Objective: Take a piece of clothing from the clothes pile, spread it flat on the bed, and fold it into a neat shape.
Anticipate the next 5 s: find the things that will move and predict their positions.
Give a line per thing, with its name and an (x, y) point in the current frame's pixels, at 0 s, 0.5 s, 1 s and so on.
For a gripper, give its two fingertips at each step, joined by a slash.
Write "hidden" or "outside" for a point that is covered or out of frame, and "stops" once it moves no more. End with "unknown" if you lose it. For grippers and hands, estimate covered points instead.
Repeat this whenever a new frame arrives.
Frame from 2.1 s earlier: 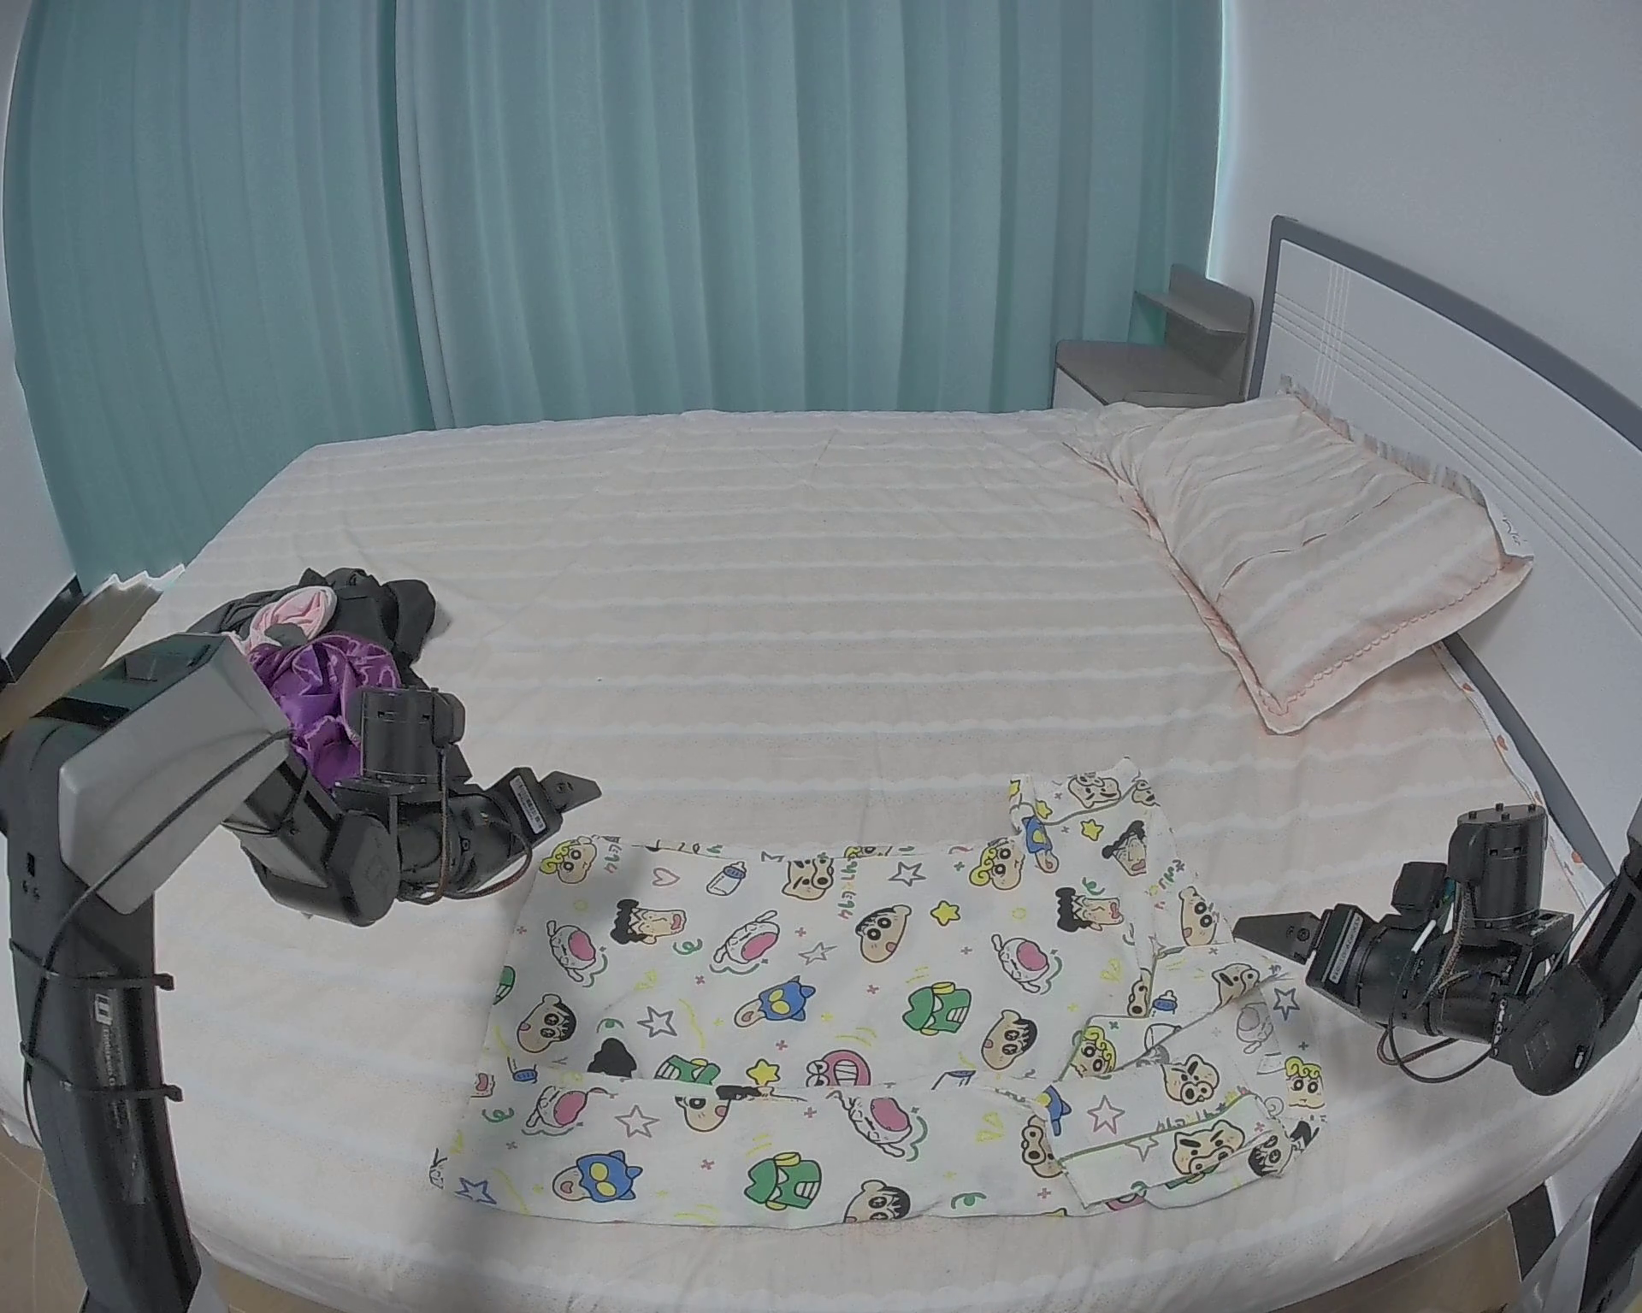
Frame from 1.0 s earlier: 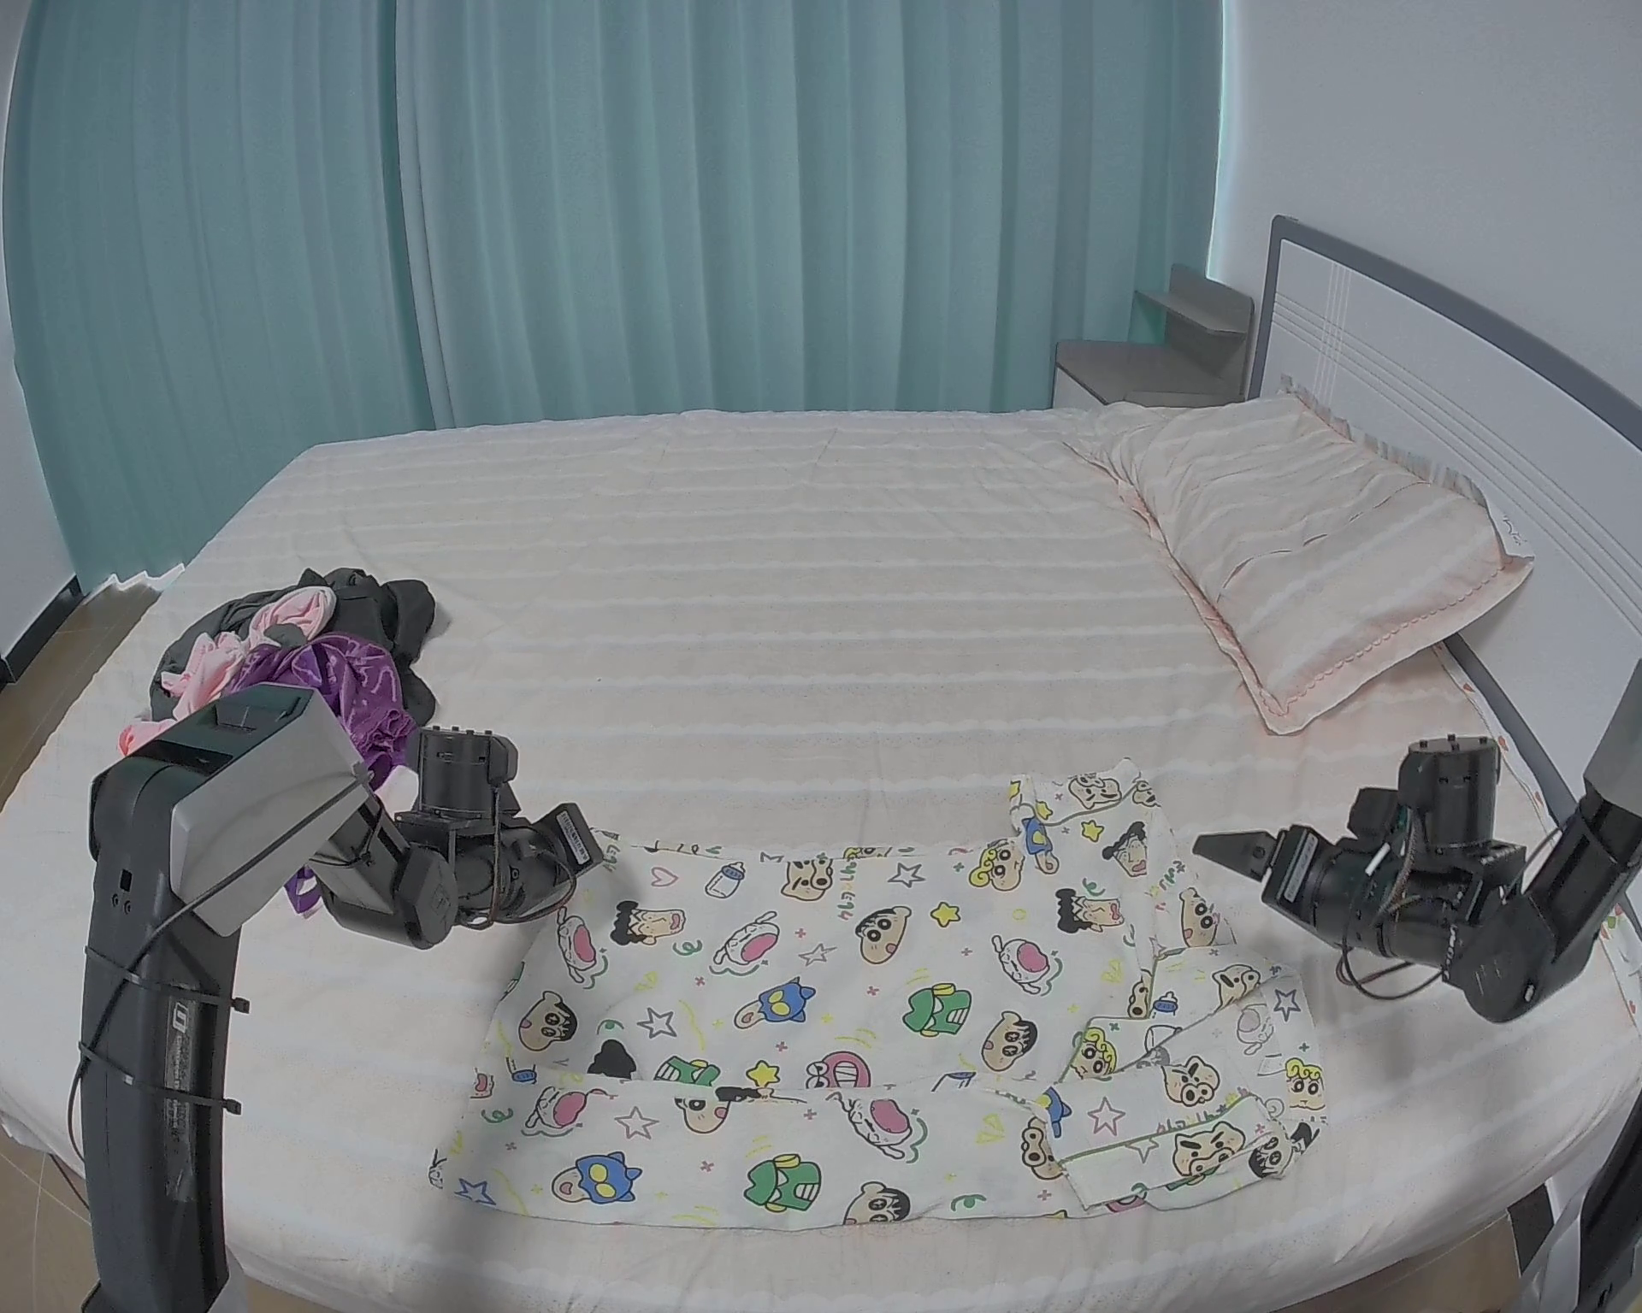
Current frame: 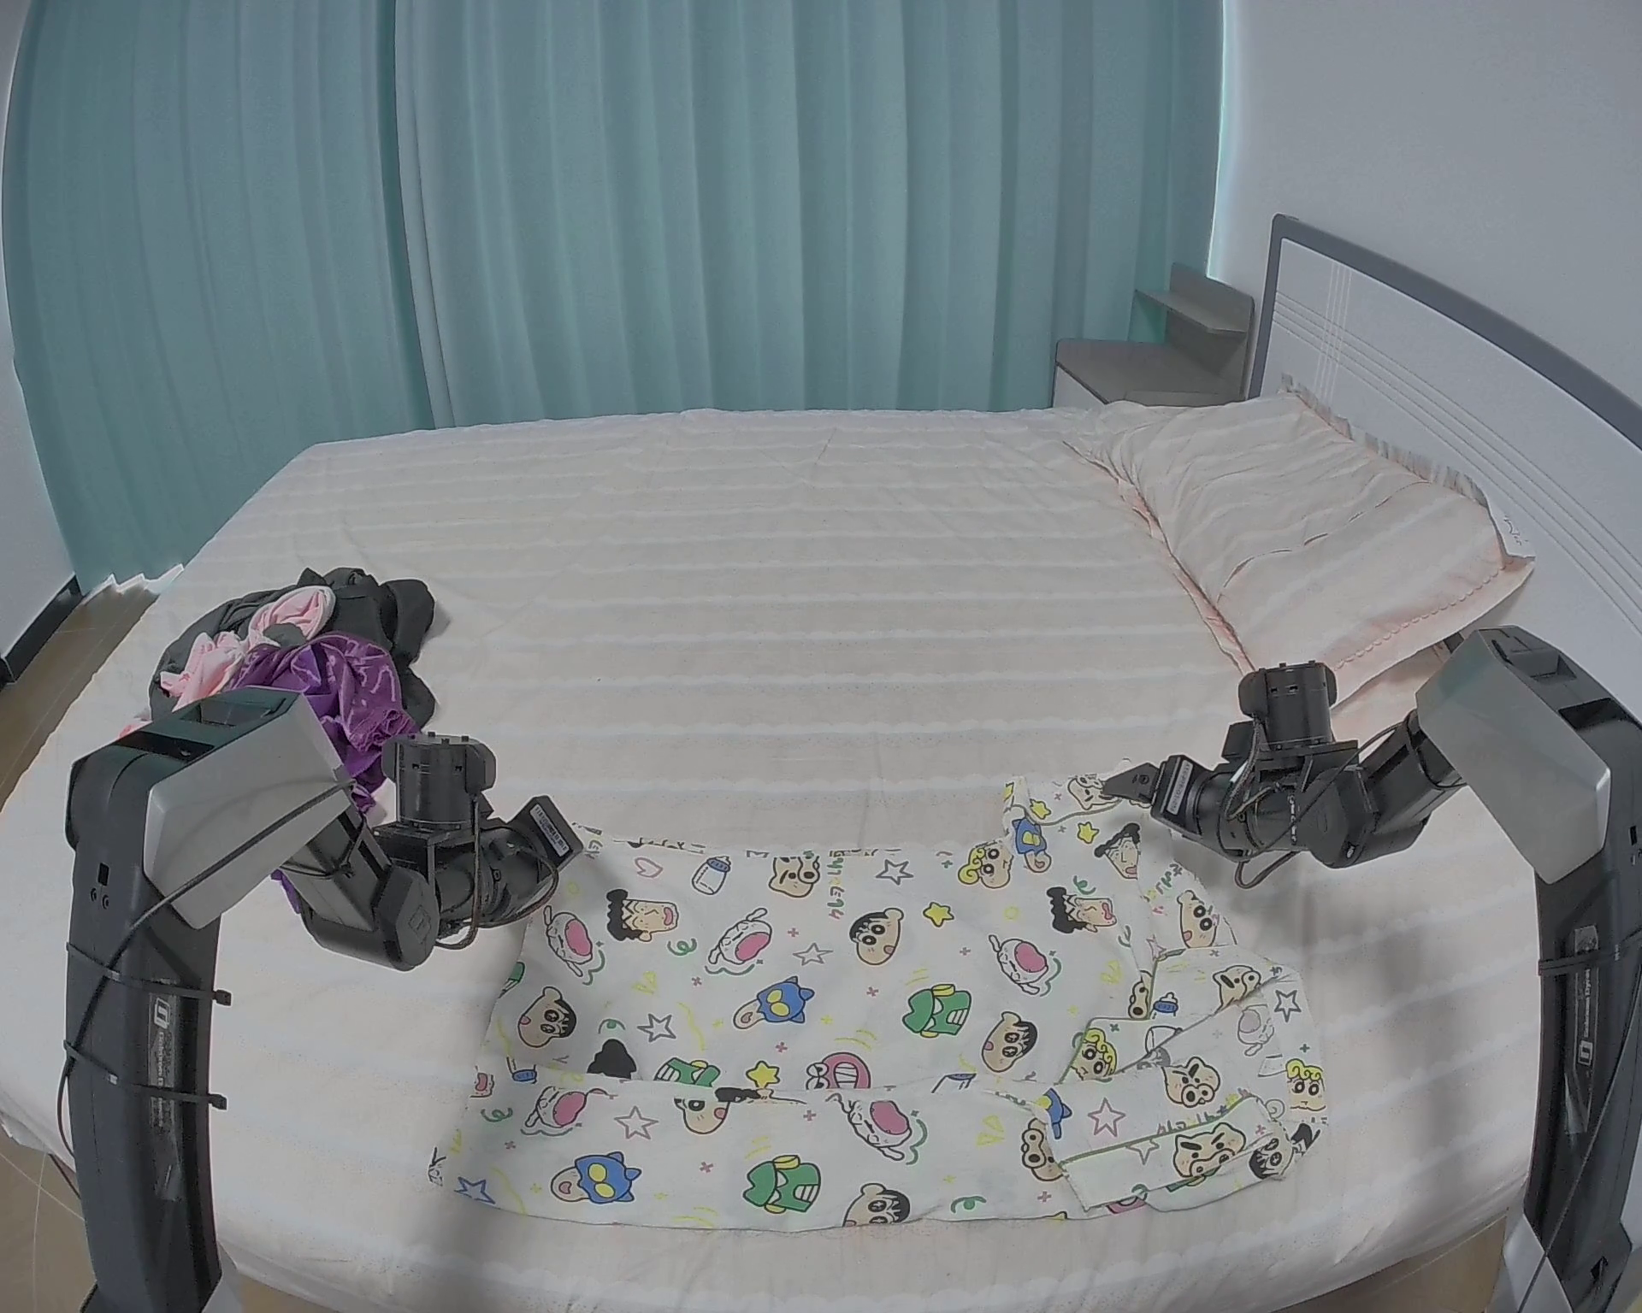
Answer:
white cartoon-print pajama top: (885, 1021) (885, 1021) (885, 1021) (883, 1015) (880, 1011) (877, 1011) (877, 1026) (885, 1054) (893, 1082) stops
robot's left gripper: (570, 846)/(573, 843) (572, 846)/(575, 843) (572, 847)/(575, 844) (556, 829)/(560, 826) (549, 804)/(552, 801) (544, 812)/(548, 808) (527, 840)/(530, 837) (506, 962)/(511, 959) (499, 1001)/(503, 998) stops
robot's right gripper: (1110, 790)/(1186, 831) (1080, 812)/(1150, 852) (1124, 837)/(1128, 839) (1132, 811)/(1135, 813) (1148, 777)/(1151, 779) (1150, 790)/(1152, 792) (1175, 823)/(1178, 825) (1209, 926)/(1211, 927) (1217, 1009)/(1223, 1011) (1189, 998)/(1235, 1027) (1172, 982)/(1199, 997)

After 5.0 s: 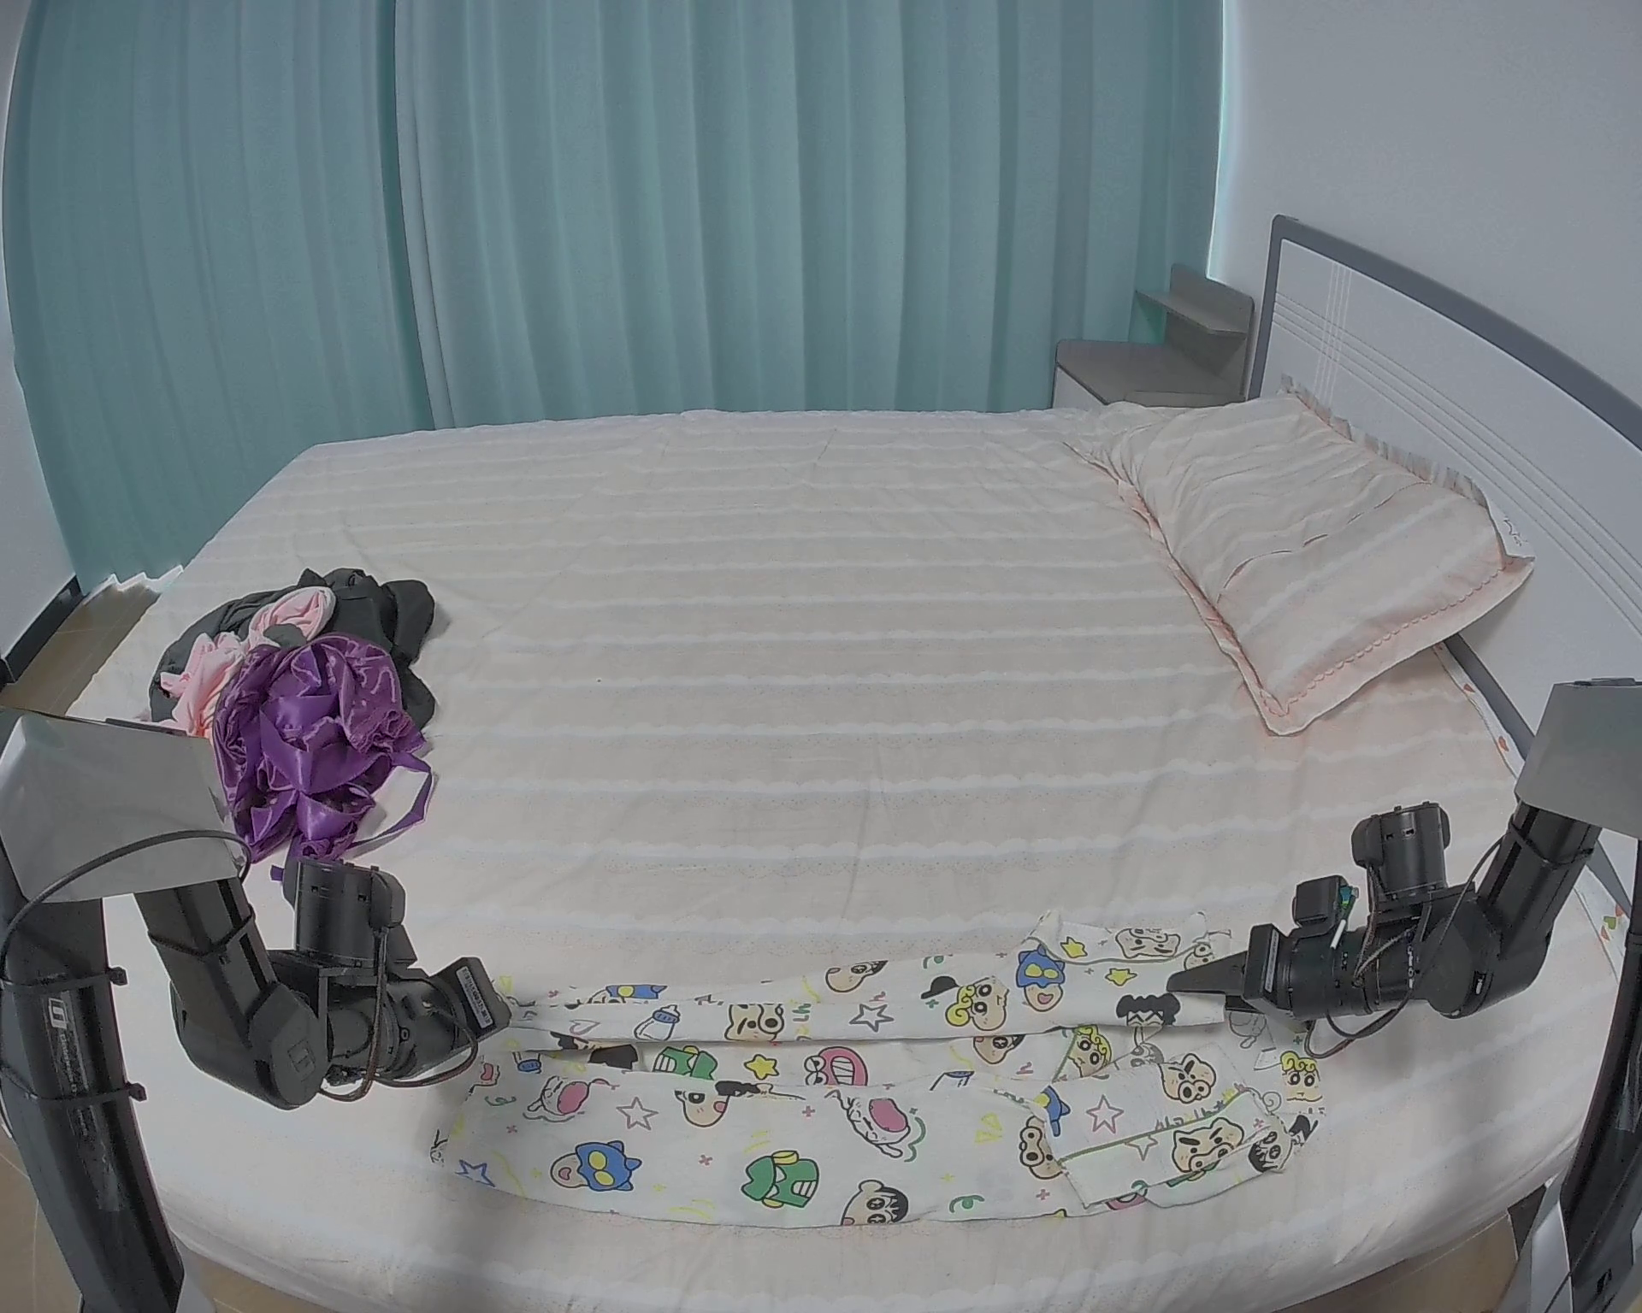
robot's left gripper: (500, 1012)/(504, 1010) (503, 1013)/(508, 1011) (512, 1038)/(528, 1031) (442, 1055)/(525, 1001) (423, 1029)/(456, 930) (404, 1027)/(429, 924) (403, 1036)/(433, 938) (404, 1038)/(433, 940) stops
robot's right gripper: (1172, 982)/(1199, 997) (1212, 987)/(1214, 989) (1229, 1012)/(1232, 1013) (1205, 1022)/(1259, 1044) (1195, 989)/(1256, 1022) (1217, 1019)/(1220, 1020) (1238, 1018)/(1250, 1025) (1242, 937)/(1307, 974) (1149, 922)/(1222, 964) (1161, 937)/(1234, 979) (1158, 911)/(1237, 951)

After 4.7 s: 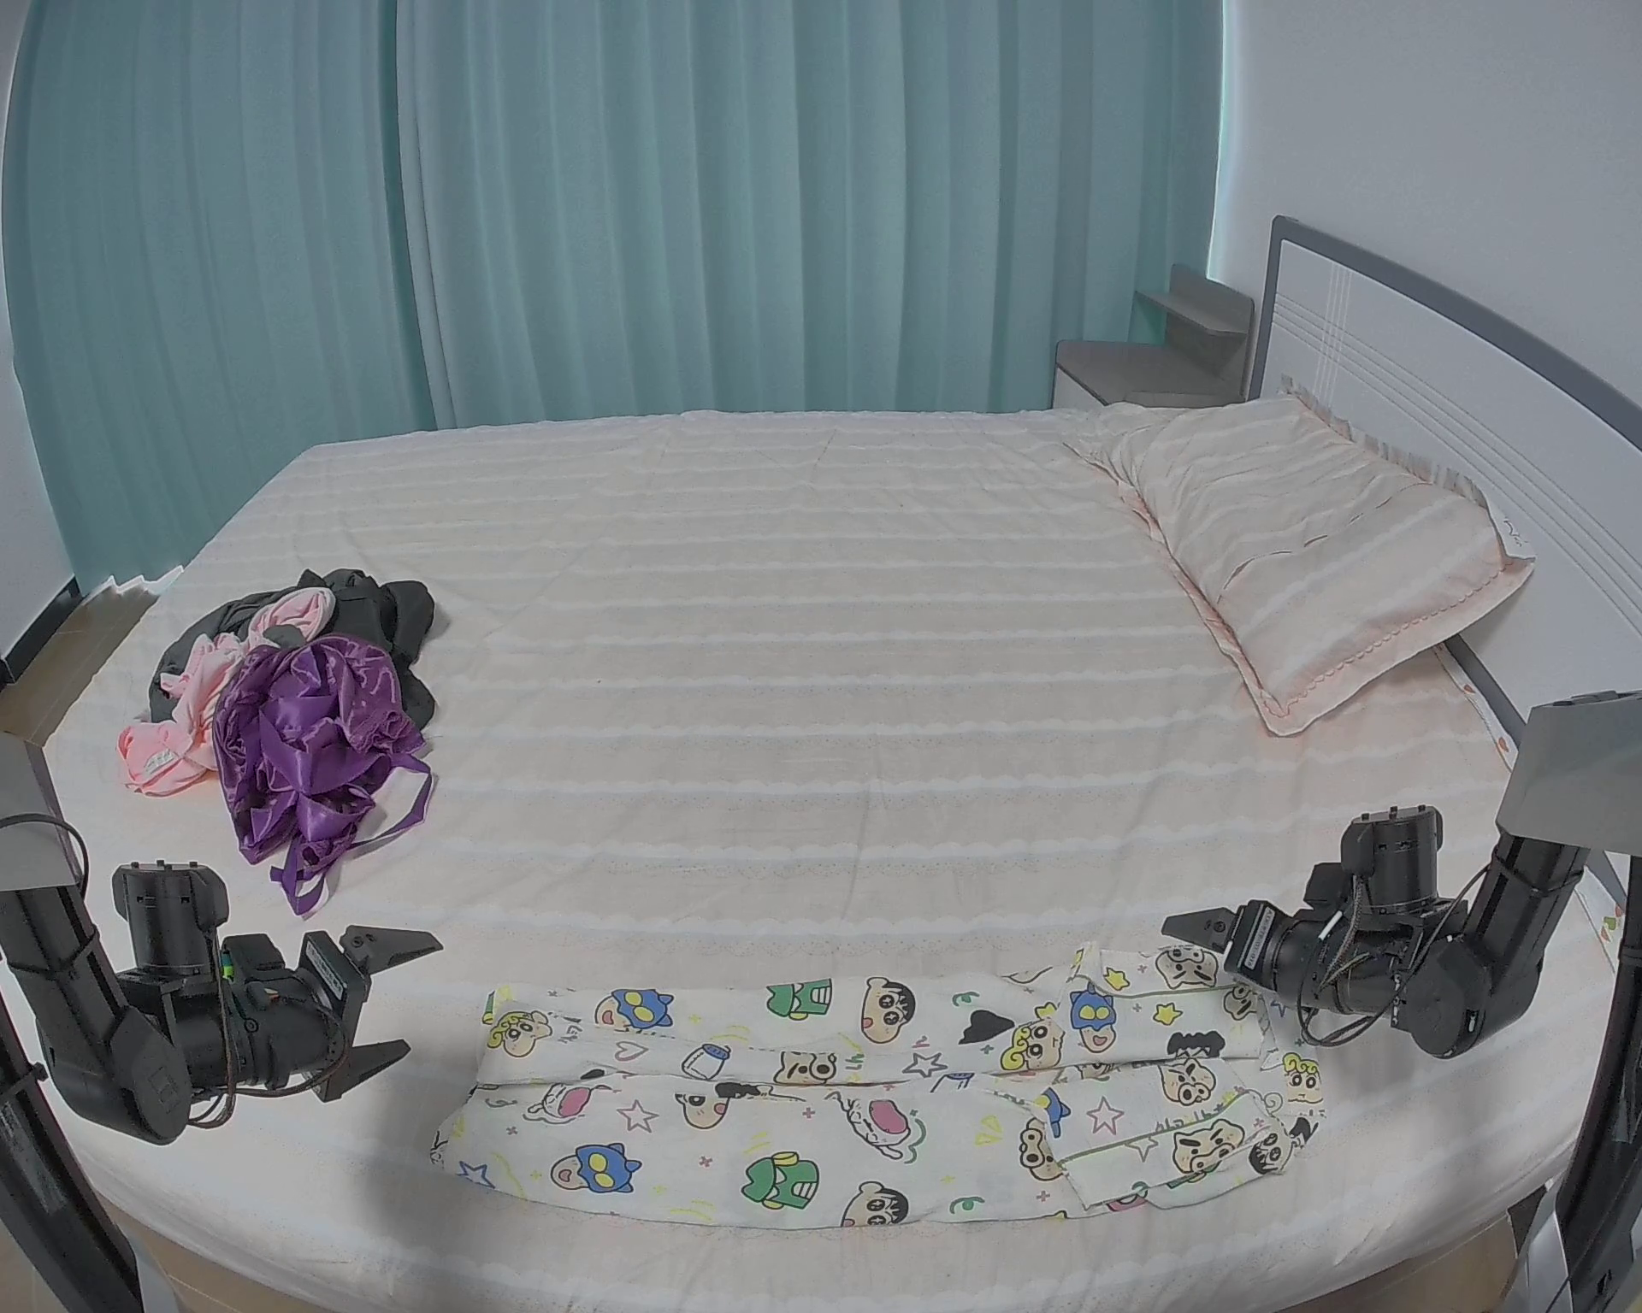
white cartoon-print pajama top: (900, 1087) (900, 1087) (897, 1048) (909, 1023) (976, 1025) (1017, 1027) stops
robot's left gripper: (405, 1042)/(436, 944) (406, 1053)/(448, 971) (412, 1074)/(457, 995) (415, 1072)/(459, 993) (414, 1071)/(458, 991) (479, 988)/(527, 906) (648, 936)/(718, 872) (646, 960)/(724, 912) (640, 963)/(720, 918) (642, 972)/(726, 935) (677, 972)/(681, 970)
robot's right gripper: (1168, 926)/(1241, 969) (1166, 920)/(1250, 966) (1165, 958)/(1246, 1014) (1159, 949)/(1235, 1002) (1157, 960)/(1234, 1012) (1159, 956)/(1236, 1008) (1153, 962)/(1232, 1013) (1141, 971)/(1221, 1020) stops

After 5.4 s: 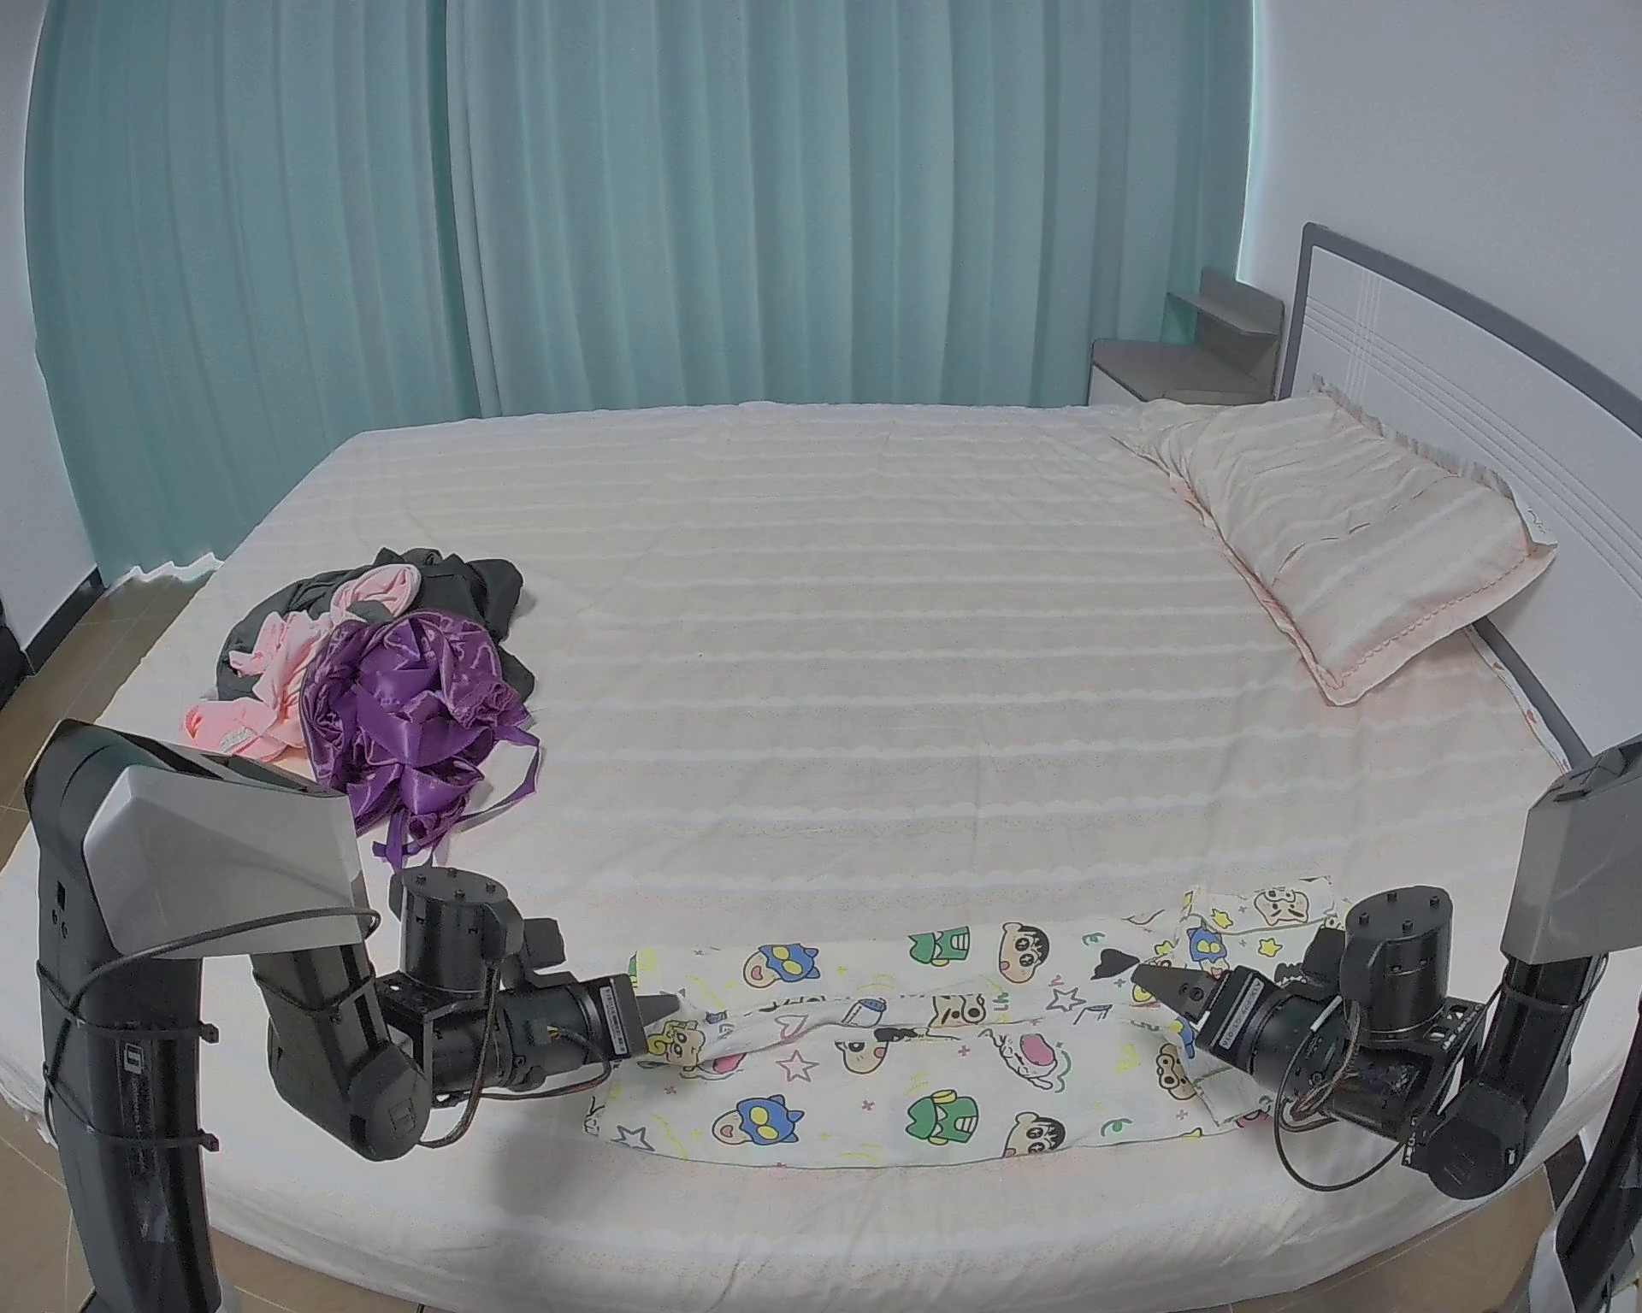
robot's left gripper: (670, 1000)/(674, 999) (644, 1052)/(649, 1052) (630, 1053)/(634, 1054) (624, 1084)/(628, 1085) (634, 1036)/(638, 1035) (665, 981)/(669, 979) (661, 964)/(676, 956) (631, 1025)/(723, 987) (663, 1037)/(712, 1029) (676, 1006)/(682, 1006) (660, 910)/(665, 911)
robot's right gripper: (1141, 973)/(1220, 1022) (1142, 974)/(1221, 1023) (1142, 974)/(1221, 1024) (1140, 976)/(1220, 1025) (1120, 992)/(1203, 1036) (1093, 1016)/(1181, 1058) stops

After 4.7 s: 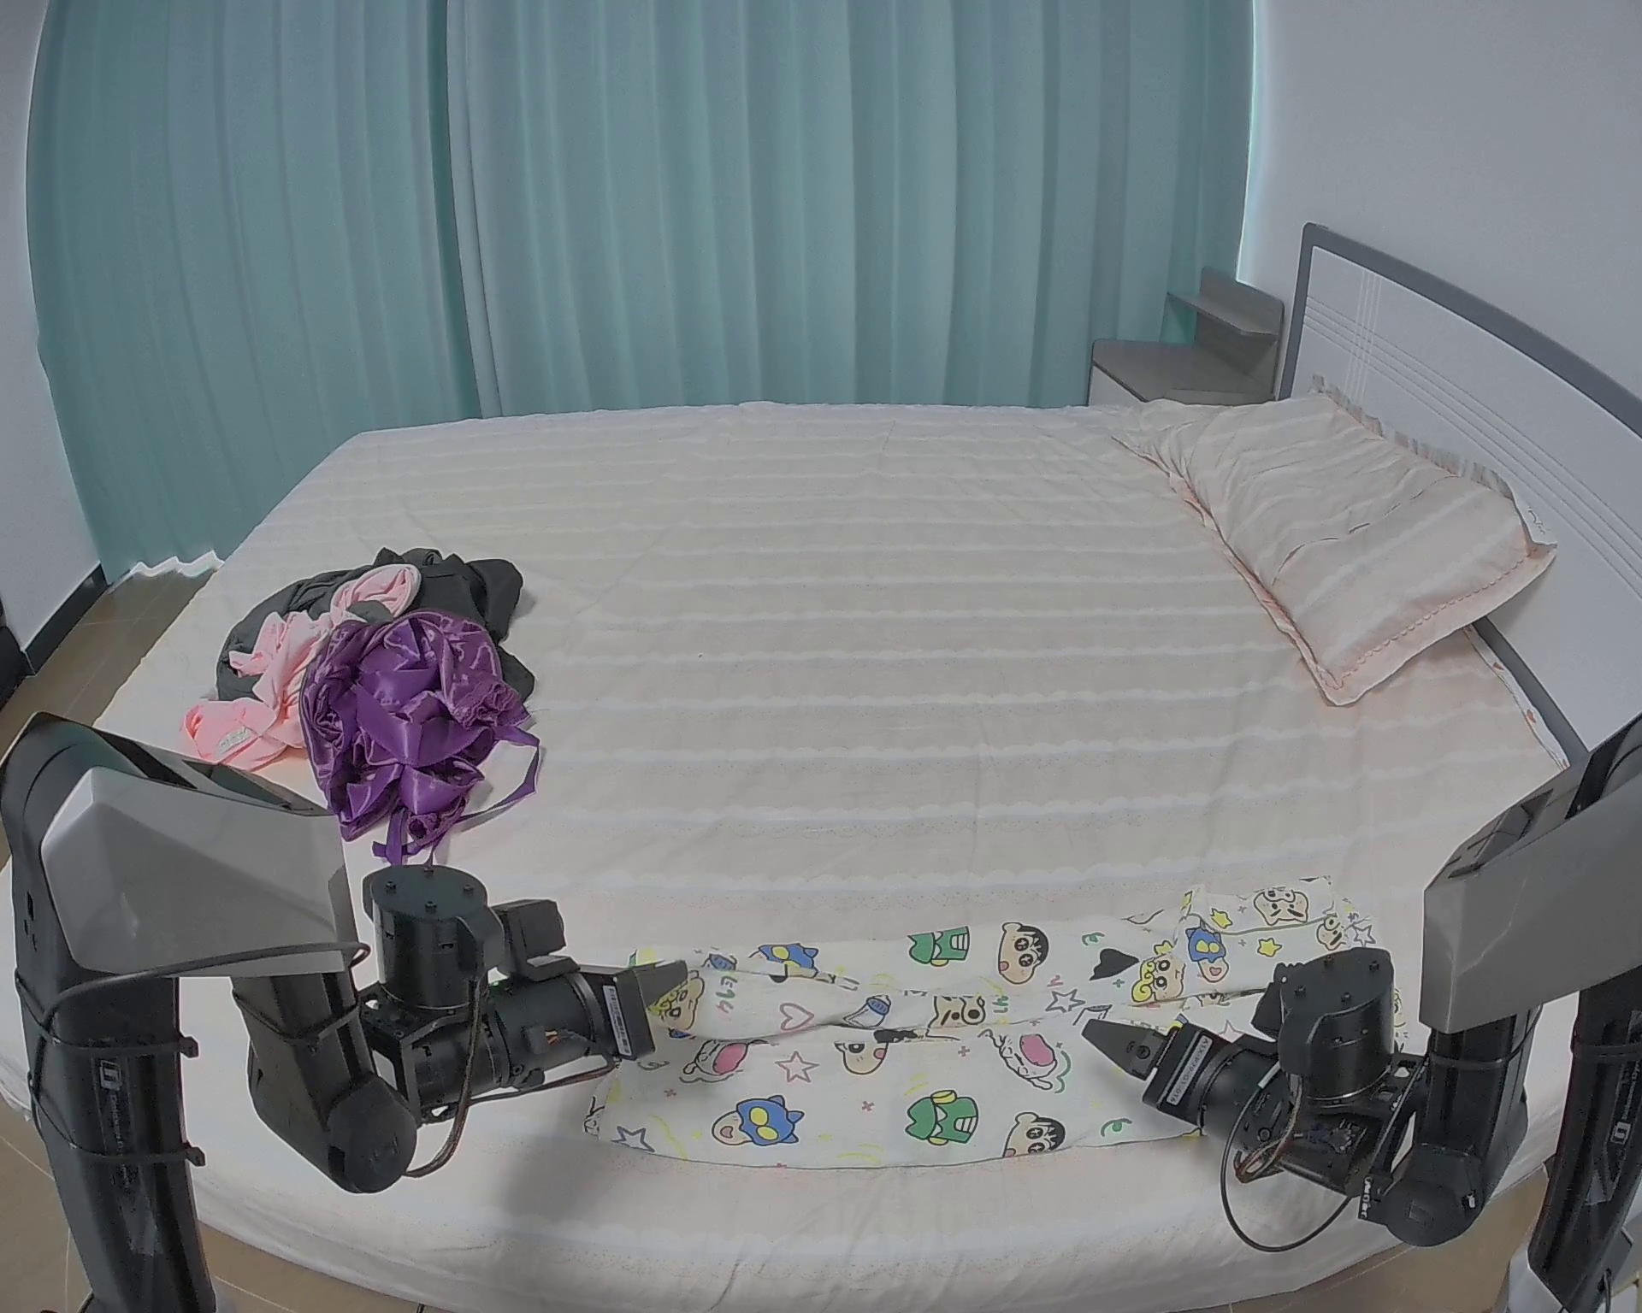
white cartoon-print pajama top: (1019, 1031) (1008, 1023) (1008, 1023) (1016, 1031) (1016, 1031) (1016, 1031) (1016, 1031) (1016, 1031) (1003, 1031) (947, 1031) (822, 1026)
robot's left gripper: (675, 965)/(681, 966) (663, 874)/(668, 875) (666, 886)/(672, 888) (654, 1020)/(659, 1024) (598, 1047)/(698, 1098) (599, 1006)/(690, 984) (610, 1028)/(713, 1020) (641, 1057)/(732, 1060) (662, 1037)/(669, 1037) (580, 991)/(587, 989) (377, 920)/(382, 916)
robot's right gripper: (1094, 1026)/(1179, 1068) (1093, 1024)/(1178, 1066) (1093, 1023)/(1179, 1066) (1096, 1024)/(1181, 1067) (1096, 1024)/(1181, 1067) (1096, 1024)/(1181, 1067) (1096, 1023)/(1181, 1066) (1097, 1022)/(1182, 1066) (1118, 1003)/(1199, 1051) (1154, 962)/(1229, 1018) (1168, 946)/(1240, 1004)

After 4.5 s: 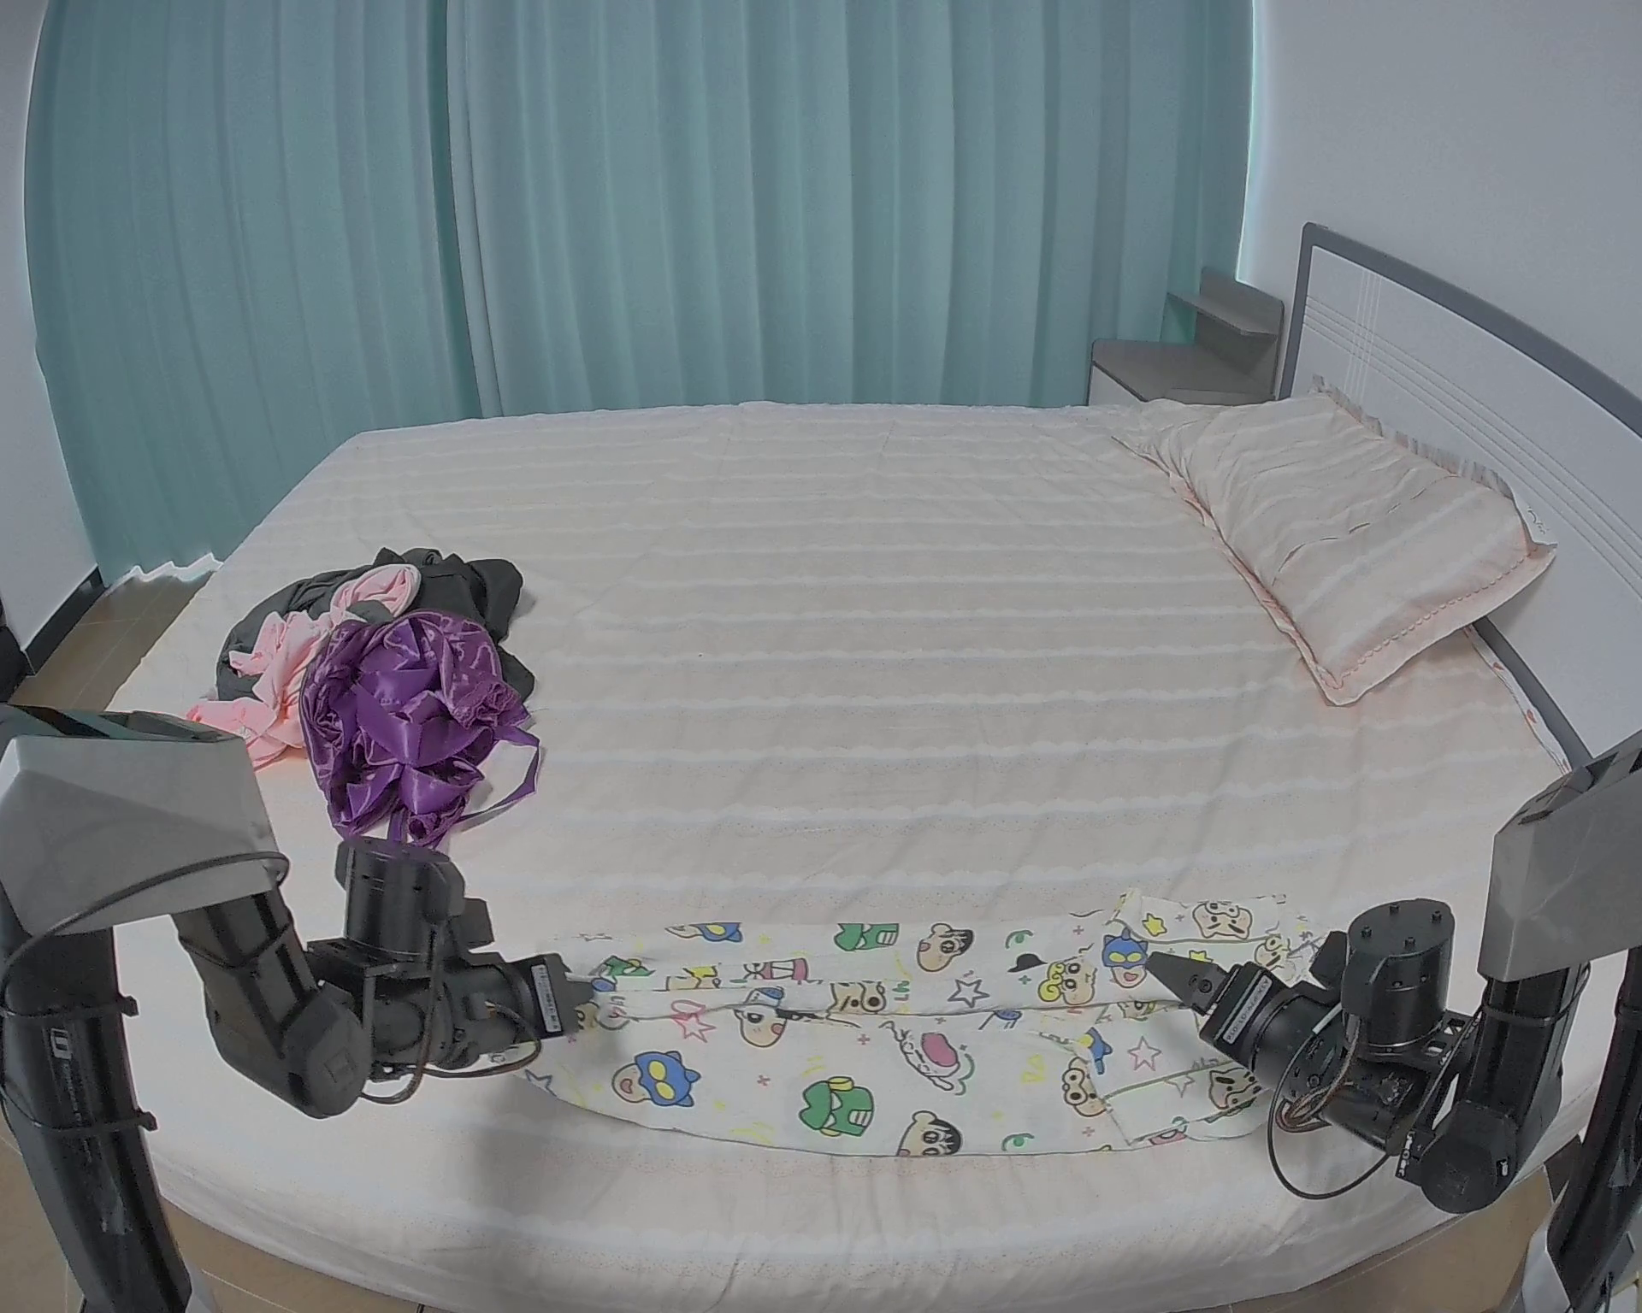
white cartoon-print pajama top: (947, 1031) (822, 1026) (698, 1021) (651, 1019) (718, 1025) (763, 1033) (781, 1038) (798, 1037) (797, 1012) (806, 980) (857, 980)
robot's left gripper: (580, 991)/(587, 989) (377, 920)/(382, 916) (192, 862)/(195, 857) (333, 842)/(338, 838) (703, 883)/(712, 881) (862, 922)/(871, 919) (875, 959)/(940, 935) (784, 978)/(910, 922) (622, 1052)/(719, 969) (588, 1048)/(659, 944) (518, 998)/(562, 882)
robot's right gripper: (1154, 962)/(1229, 1018) (1168, 946)/(1240, 1004) (1174, 939)/(1245, 999) (1176, 936)/(1246, 996) (1175, 937)/(1246, 997) (1171, 941)/(1242, 1001) (1169, 945)/(1240, 1004) (1167, 950)/(1238, 1008) (1156, 962)/(1230, 1018) (1133, 988)/(1211, 1040) (1101, 998)/(1182, 1046)

